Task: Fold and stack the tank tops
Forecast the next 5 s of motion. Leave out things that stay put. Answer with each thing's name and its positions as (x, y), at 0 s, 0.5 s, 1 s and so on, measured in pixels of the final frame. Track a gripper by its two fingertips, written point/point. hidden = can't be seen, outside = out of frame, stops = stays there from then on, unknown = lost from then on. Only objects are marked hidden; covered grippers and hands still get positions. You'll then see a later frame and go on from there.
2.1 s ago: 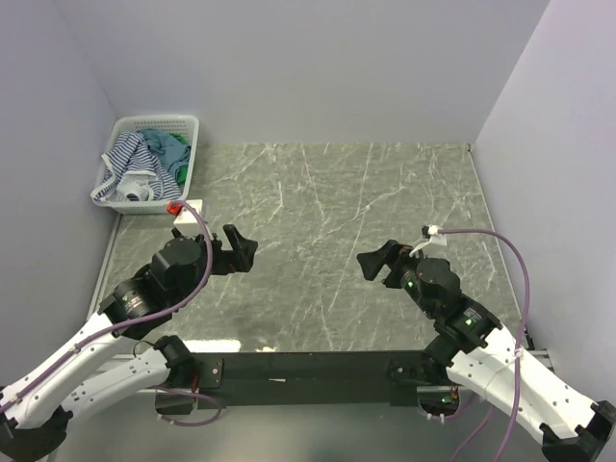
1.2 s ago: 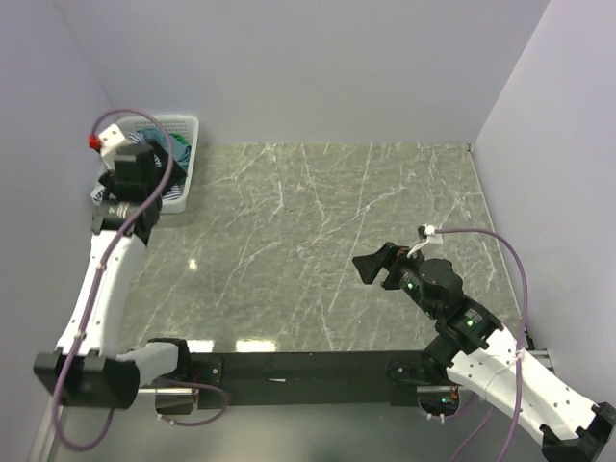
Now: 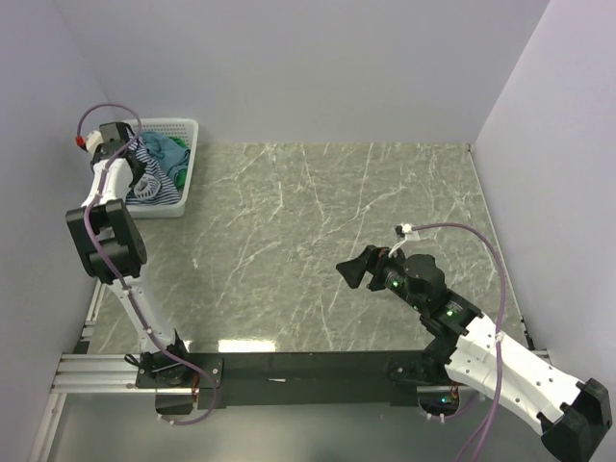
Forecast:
blue and white striped tank top: (143, 176) (160, 159) (226, 148) (292, 185) (292, 215) (292, 238) (292, 234) (298, 219) (307, 232) (308, 244) (308, 245)
robot's left gripper: (137, 179)/(137, 179) (126, 84)/(126, 84) (219, 63)/(219, 63) (282, 99)/(286, 97) (255, 187)/(269, 179) (244, 272)/(258, 264) (257, 288)/(262, 285) (259, 214)/(259, 214) (244, 265)/(265, 259) (250, 290)/(258, 286) (265, 310)/(277, 305)
robot's right gripper: (338, 264)/(361, 263) (336, 259)/(360, 258) (348, 239)/(373, 237) (357, 234)/(383, 236) (351, 268)/(376, 274) (340, 280)/(361, 286) (340, 283)/(340, 283) (355, 228)/(355, 228) (358, 269)/(383, 271) (375, 273)/(396, 281) (370, 287)/(384, 292)

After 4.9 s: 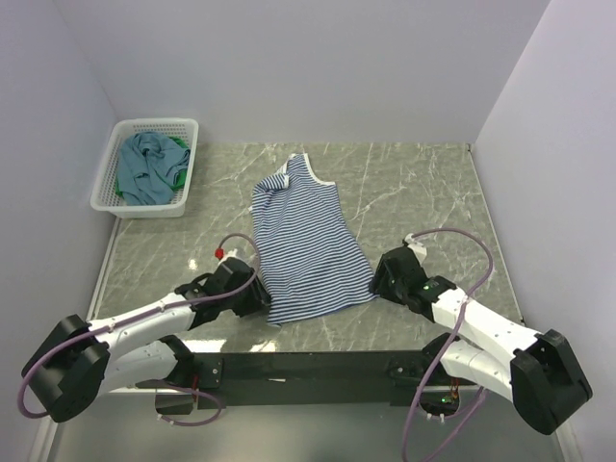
blue and white striped tank top: (308, 244) (312, 245) (325, 233) (339, 227) (343, 225) (338, 218) (331, 220) (317, 199) (309, 146) (307, 178) (305, 211)
robot's left gripper: (263, 306)/(273, 302) (274, 313)/(283, 310) (282, 309)/(287, 308) (309, 306)/(326, 301) (332, 285)/(340, 278) (306, 251)/(306, 251) (254, 155)/(254, 155) (254, 117)/(254, 117) (250, 157)/(250, 157) (247, 238)/(258, 231) (252, 290)/(263, 282)
robot's right gripper: (370, 285)/(386, 291) (377, 283)/(377, 283) (389, 218)/(389, 218) (417, 202)/(417, 202) (418, 206)/(418, 206) (417, 197)/(417, 197) (473, 154)/(473, 154) (406, 123)/(406, 123) (400, 177)/(400, 177) (386, 241)/(402, 250) (390, 244)/(407, 253)

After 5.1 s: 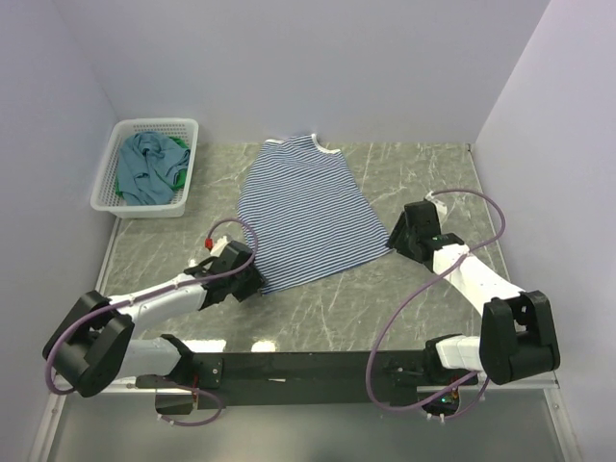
blue and white striped tank top: (305, 218) (305, 218) (297, 219) (293, 219) (300, 221) (308, 223) (312, 219) (300, 129) (302, 195) (303, 216) (305, 238)
robot's left gripper: (256, 289)/(266, 281) (259, 285)/(259, 285) (234, 277)/(234, 277) (227, 277)/(227, 277) (226, 263)/(226, 263) (191, 185)/(191, 185) (226, 133)/(226, 133) (204, 65)/(204, 65) (231, 245)/(231, 245) (229, 279)/(237, 271) (234, 232)/(234, 231)
robot's right gripper: (392, 242)/(409, 251) (398, 240)/(414, 249) (375, 254)/(389, 262) (365, 263)/(375, 267) (374, 258)/(374, 258) (423, 177)/(423, 177) (394, 127)/(394, 127) (397, 71)/(397, 71) (387, 249)/(387, 249) (383, 265)/(400, 274) (342, 277)/(360, 280)

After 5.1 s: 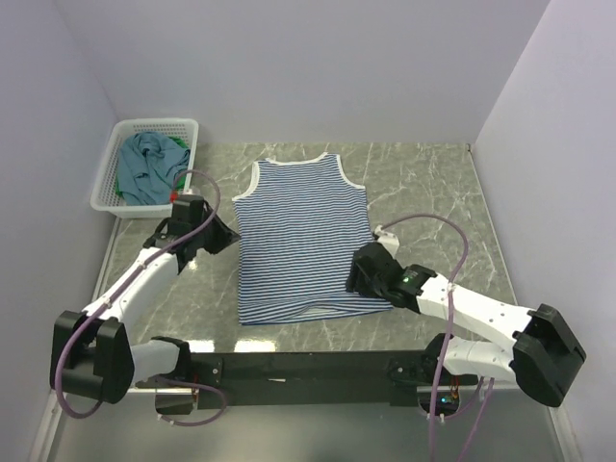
robot's left gripper: (239, 237)/(239, 237) (281, 288)/(281, 288) (274, 316)/(274, 316) (267, 319)/(267, 319) (270, 328)/(270, 328) (239, 239)/(242, 238) (226, 212)/(228, 211) (226, 211)/(228, 209) (227, 212)/(229, 211) (228, 216)/(231, 214) (226, 228)/(231, 224)
robot's right gripper: (347, 283)/(365, 287) (367, 290)/(384, 298) (375, 290)/(392, 301) (385, 283)/(401, 296) (394, 278)/(408, 289) (338, 283)/(353, 286) (253, 311)/(267, 307) (245, 324)/(257, 320) (253, 323)/(253, 323) (254, 315)/(254, 315) (263, 329)/(263, 329)

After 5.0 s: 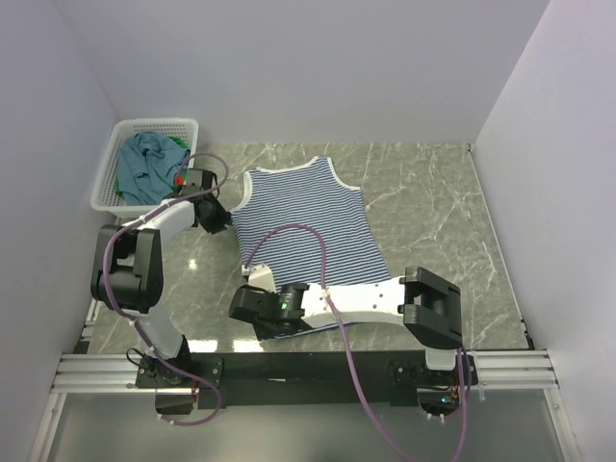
blue and white striped tank top: (309, 247) (309, 247) (307, 247) (303, 247) (304, 247) (311, 247) (312, 247) (313, 248) (312, 250) (312, 251) (305, 259)
robot's left gripper: (226, 228)/(230, 224) (227, 224)/(233, 219) (229, 216)/(229, 216) (220, 208)/(220, 208) (243, 192)/(243, 192) (273, 198)/(273, 198) (277, 196)/(277, 196) (281, 200)/(283, 199) (278, 191)/(280, 190) (264, 203)/(264, 203) (267, 202)/(267, 202)
robot's right gripper: (263, 329)/(263, 329) (259, 331)/(259, 331) (261, 333)/(261, 333) (252, 328)/(252, 328) (281, 318)/(281, 318) (306, 322)/(306, 322) (309, 322)/(309, 322) (315, 324)/(317, 324) (310, 319)/(319, 318) (304, 319)/(307, 318) (256, 334)/(258, 333)

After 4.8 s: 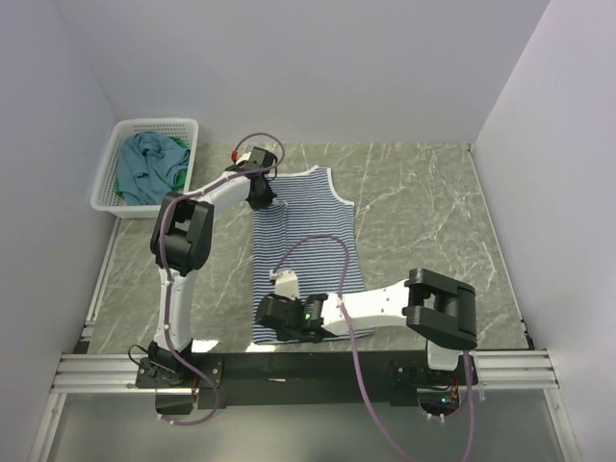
blue and white striped tank top: (308, 258) (298, 262) (292, 264) (292, 264) (292, 264) (292, 264) (293, 263) (296, 263) (300, 264) (312, 267) (307, 269)
robot's left gripper: (266, 207)/(266, 207) (263, 194)/(270, 191) (269, 165)/(272, 164) (315, 271)/(317, 271) (329, 321)/(333, 321) (334, 335)/(344, 338) (345, 339)/(353, 341) (342, 342)/(349, 345) (344, 345)/(344, 345) (336, 351)/(336, 351) (310, 350)/(310, 350)
robot's right gripper: (279, 329)/(282, 329) (243, 324)/(251, 322) (328, 242)/(343, 247) (354, 218)/(367, 222) (351, 222)/(361, 226) (352, 217)/(352, 217) (357, 218)/(357, 218) (357, 219)/(357, 219) (362, 222)/(362, 222) (377, 226)/(377, 226) (354, 222)/(354, 222)

